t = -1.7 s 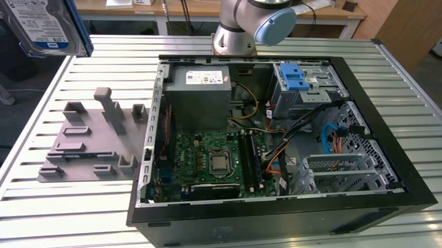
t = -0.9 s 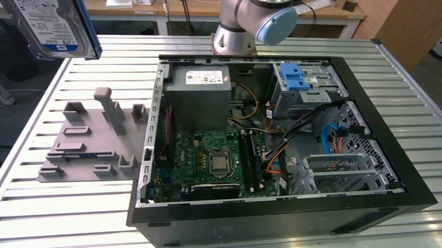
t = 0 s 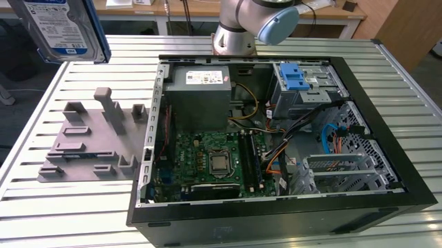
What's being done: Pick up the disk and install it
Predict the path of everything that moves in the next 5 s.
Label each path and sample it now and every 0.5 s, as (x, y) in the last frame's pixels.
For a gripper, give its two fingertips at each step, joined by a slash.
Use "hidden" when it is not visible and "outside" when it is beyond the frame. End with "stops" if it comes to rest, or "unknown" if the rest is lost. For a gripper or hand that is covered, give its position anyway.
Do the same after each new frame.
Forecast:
hard disk in blue caddy: (58, 18) (63, 20) (68, 22) (72, 25) (81, 27) (89, 28) (94, 31) (99, 33) (106, 36) (113, 38) (120, 41)
gripper: outside/(22, 3) outside/(28, 5) outside/(32, 7) (43, 2)/(35, 11) (53, 4)/(45, 13) (65, 5)/(57, 14) (70, 6)/(63, 16) (69, 12)/(62, 22) (69, 17)/(61, 28) (78, 19)/(71, 30) (93, 20)/(87, 31)

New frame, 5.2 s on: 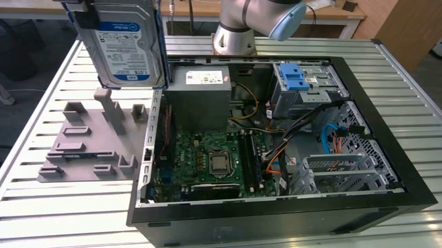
hard disk in blue caddy: (122, 42) (132, 42) (141, 42) (149, 42) (154, 42) (158, 42) (162, 42) (165, 43) (170, 46) (175, 49) (180, 52)
gripper: (99, 20)/(93, 31) (112, 21)/(107, 31) (121, 21)/(117, 31) (128, 21)/(124, 32) (133, 21)/(129, 32) (137, 22)/(133, 32) (142, 22)/(138, 32) (144, 22)/(141, 33) (147, 25)/(144, 35) (151, 29)/(148, 40) (157, 32)/(155, 43)

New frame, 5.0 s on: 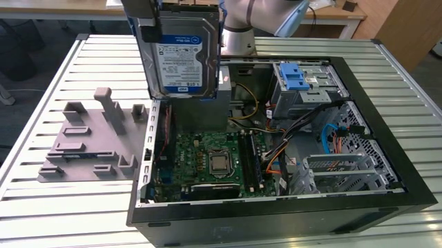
hard disk in blue caddy: (180, 52) (190, 53) (201, 55) (210, 56) (218, 56) (226, 57) (234, 58) (241, 58) (247, 59) (254, 59) (260, 61)
gripper: (157, 32)/(155, 43) (169, 33)/(167, 44) (180, 34)/(178, 46) (188, 35)/(187, 46) (196, 36)/(196, 47) (204, 37)/(205, 48) (213, 37)/(214, 48) (221, 38)/(222, 49) (228, 38)/(230, 50) (233, 39)/(235, 50) (239, 39)/(241, 50)

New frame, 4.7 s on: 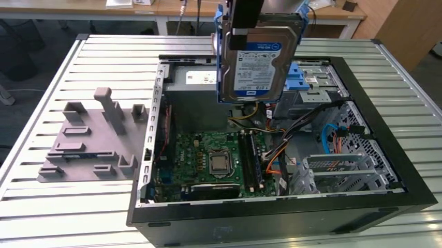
hard disk in blue caddy: (256, 59) (262, 62) (268, 66) (274, 69) (279, 74) (284, 81) (289, 87) (296, 92) (300, 97) (305, 101) (309, 106)
gripper: (235, 39)/(237, 50) (242, 39)/(245, 50) (249, 40)/(252, 51) (253, 45)/(256, 57) (256, 53)/(260, 65) (260, 60)/(264, 73) (265, 66)/(269, 79) (272, 69)/(276, 84) (277, 73)/(281, 88) (281, 77)/(286, 92) (286, 81)/(291, 96)

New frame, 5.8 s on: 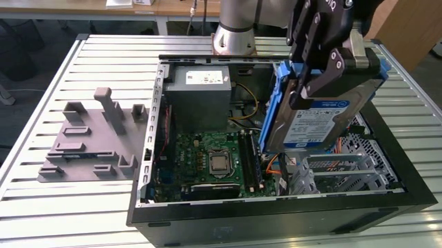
hard disk in blue caddy: (316, 113) (322, 117) (327, 121) (331, 125) (335, 127) (339, 129) (342, 131) (347, 133) (353, 134) (358, 134) (362, 135)
gripper: (293, 90)/(298, 106) (299, 93)/(305, 110) (304, 98)/(310, 115) (309, 102)/(316, 119) (314, 105)/(321, 122) (318, 107)/(325, 124) (322, 109)/(329, 126) (325, 110)/(332, 127) (332, 110)/(340, 128) (340, 111)/(348, 128) (343, 111)/(351, 128)

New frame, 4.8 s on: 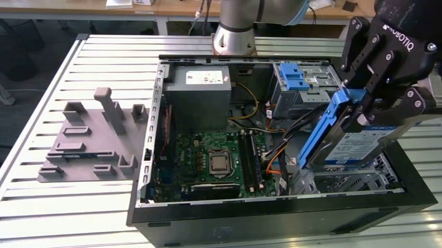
hard disk in blue caddy: (361, 134) (364, 135) (366, 136) (368, 135) (369, 135) (370, 136) (372, 136) (370, 138) (369, 139) (367, 141) (365, 143)
gripper: (342, 111)/(350, 128) (344, 112)/(353, 129) (347, 113)/(356, 129) (350, 113)/(358, 129) (351, 112)/(359, 128) (354, 113)/(363, 129) (355, 114)/(363, 130) (353, 115)/(362, 132) (352, 117)/(361, 133) (351, 118)/(359, 134) (349, 121)/(357, 137)

